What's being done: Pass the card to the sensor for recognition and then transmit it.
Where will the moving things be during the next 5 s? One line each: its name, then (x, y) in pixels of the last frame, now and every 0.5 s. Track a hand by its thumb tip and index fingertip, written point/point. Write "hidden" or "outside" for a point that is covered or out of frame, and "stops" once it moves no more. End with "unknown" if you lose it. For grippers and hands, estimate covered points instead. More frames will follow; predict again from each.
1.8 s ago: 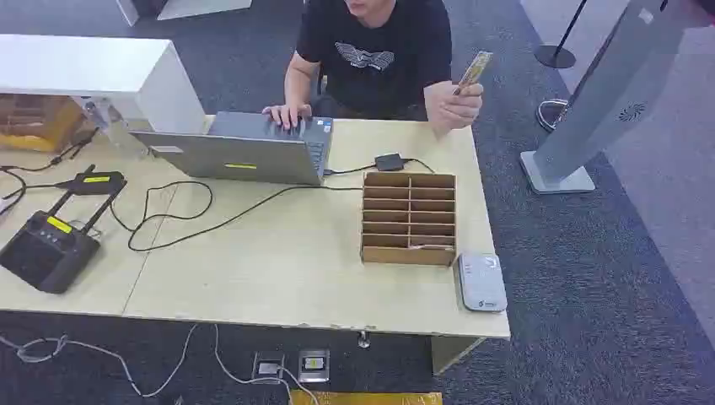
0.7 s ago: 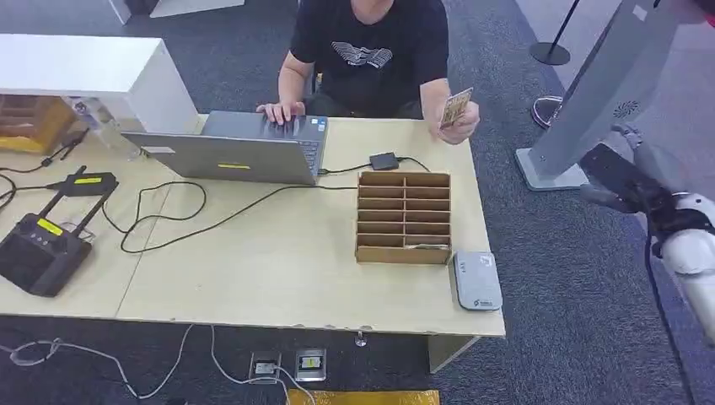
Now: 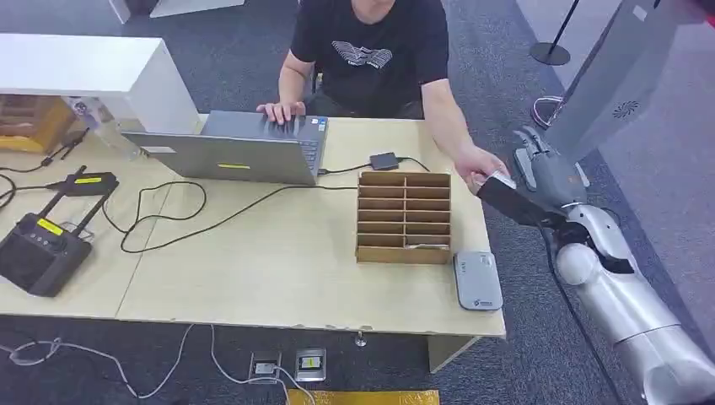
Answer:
patterned beige card: (493, 181) (497, 176) (501, 156) (511, 178) (521, 210) (518, 234) (493, 250) (489, 258) (507, 265) (510, 247) (500, 206)
human hand on the right: (504, 177)/(489, 182) (508, 175)/(494, 179) (501, 147)/(494, 159) (433, 78)/(431, 87) (368, 14)/(369, 20) (368, 15)/(370, 23) stops
five-fingered robot hand: (502, 186)/(516, 132) (495, 176)/(502, 124) (500, 161)/(502, 137) (511, 182)/(511, 167) (521, 212)/(521, 200) (517, 236)/(517, 224) (494, 253)/(492, 240) (490, 261)/(489, 248) (508, 267)/(508, 255) (513, 248)/(511, 236) (507, 207)/(502, 192)

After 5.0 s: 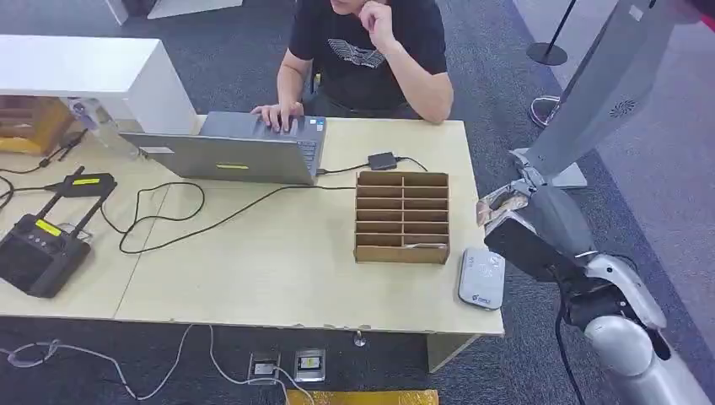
patterned beige card: (500, 206) (474, 153) (421, 161) (401, 164) (407, 137) (418, 131) (422, 147) stops
human hand on the right: (364, 17)/(368, 26) (391, 27)/(399, 16) (392, 120)/(401, 119) (395, 155)/(405, 158) (404, 129)/(412, 134) (417, 122)/(427, 129) (423, 133)/(435, 142) stops
five-fingered robot hand: (507, 207)/(502, 192) (478, 157)/(470, 144) (424, 167)/(422, 151) (401, 175)/(402, 157) (405, 175)/(410, 142) (442, 199)/(451, 142) (467, 246)/(479, 170) (439, 253)/(448, 181) (431, 262)/(442, 192) (430, 268)/(440, 200) (428, 273)/(438, 209)

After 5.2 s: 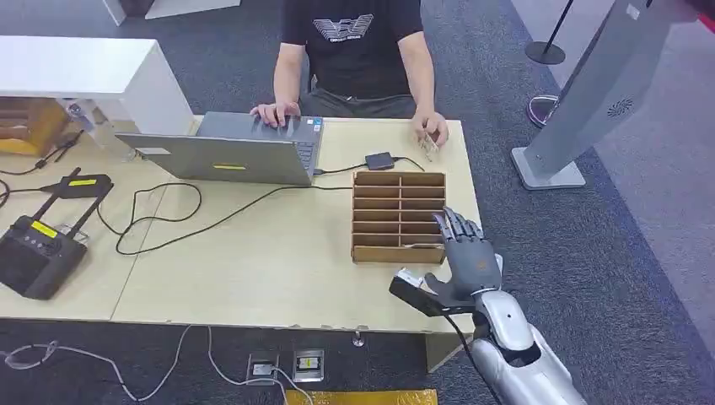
human hand on the right: (420, 136)/(433, 138) (411, 136)/(425, 140) (415, 140)/(429, 147) (417, 143)/(431, 152) stops
five-fingered robot hand: (426, 275)/(436, 214) (427, 279)/(437, 220) (427, 270)/(439, 210) (424, 267)/(434, 207) (416, 271)/(424, 212) (408, 275)/(414, 216) (412, 269)/(420, 211) (415, 267)/(423, 212) (417, 261)/(421, 218) (421, 252)/(419, 240) (427, 245)/(425, 234)

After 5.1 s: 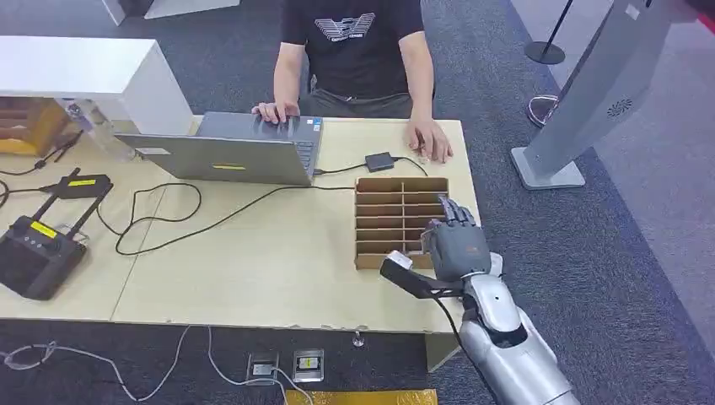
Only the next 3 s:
thin white card: (430, 239) (451, 143) (458, 123) (423, 128) (402, 131) hidden (439, 128)
human hand on the right: (413, 145)/(429, 157) (416, 129)/(430, 128) (417, 78)/(438, 125) (406, 106)/(420, 127) (409, 121)/(419, 127) (431, 119)/(441, 125) (436, 130)/(440, 138)
five-fingered robot hand: (428, 244)/(426, 233) (458, 145)/(449, 134) (465, 125)/(469, 109) (424, 134)/(422, 122) (403, 141)/(399, 114) (411, 145)/(412, 74) outside

